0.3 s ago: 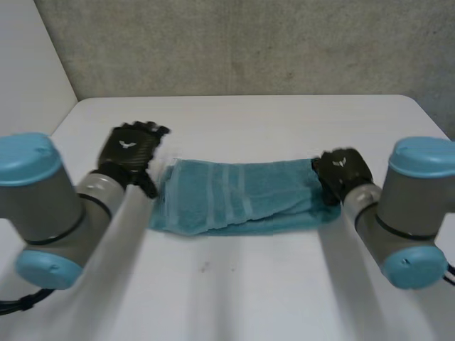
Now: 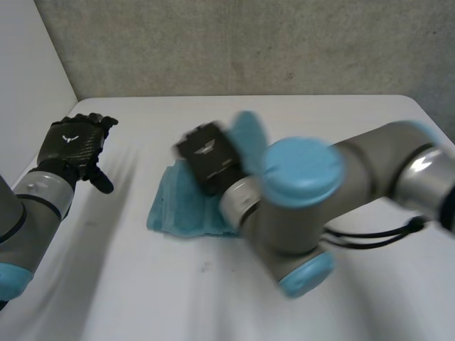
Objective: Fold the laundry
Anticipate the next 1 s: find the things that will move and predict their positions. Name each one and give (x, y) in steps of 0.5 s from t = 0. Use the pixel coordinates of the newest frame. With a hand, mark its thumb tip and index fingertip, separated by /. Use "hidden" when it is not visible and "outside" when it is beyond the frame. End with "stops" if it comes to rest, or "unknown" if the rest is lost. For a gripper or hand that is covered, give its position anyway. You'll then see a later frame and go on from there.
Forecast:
teal towel: (215, 184) (205, 198) (203, 200)
left hand: (109, 189)/(116, 122) (126, 189)/(133, 119) (168, 232)/(167, 183)
right hand: (206, 189)/(182, 154) (210, 192)/(190, 126) (240, 224)/(232, 175)

